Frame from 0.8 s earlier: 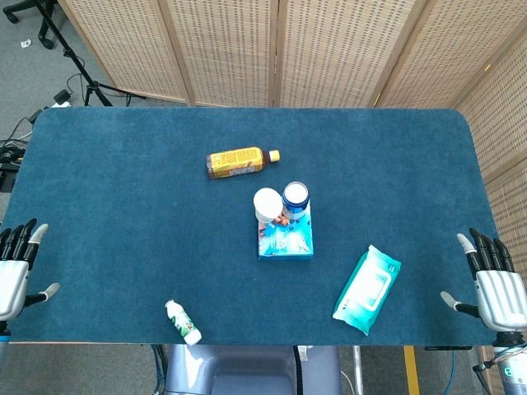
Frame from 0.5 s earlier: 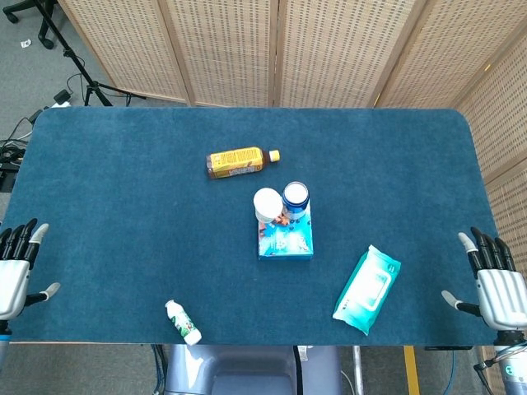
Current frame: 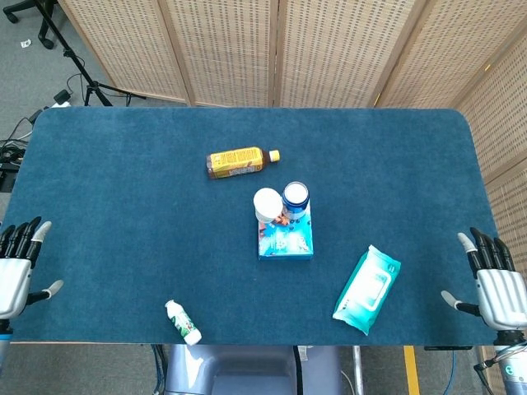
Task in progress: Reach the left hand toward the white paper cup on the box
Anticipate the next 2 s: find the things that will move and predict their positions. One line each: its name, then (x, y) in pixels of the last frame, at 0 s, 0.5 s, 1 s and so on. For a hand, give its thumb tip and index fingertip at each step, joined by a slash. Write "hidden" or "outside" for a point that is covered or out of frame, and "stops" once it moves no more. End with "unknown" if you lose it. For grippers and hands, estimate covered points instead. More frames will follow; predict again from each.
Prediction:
left robot hand: (62, 282)/(49, 223) (91, 239)/(102, 198) (158, 239)/(174, 206) (215, 239)/(235, 212) (230, 239)/(249, 212)

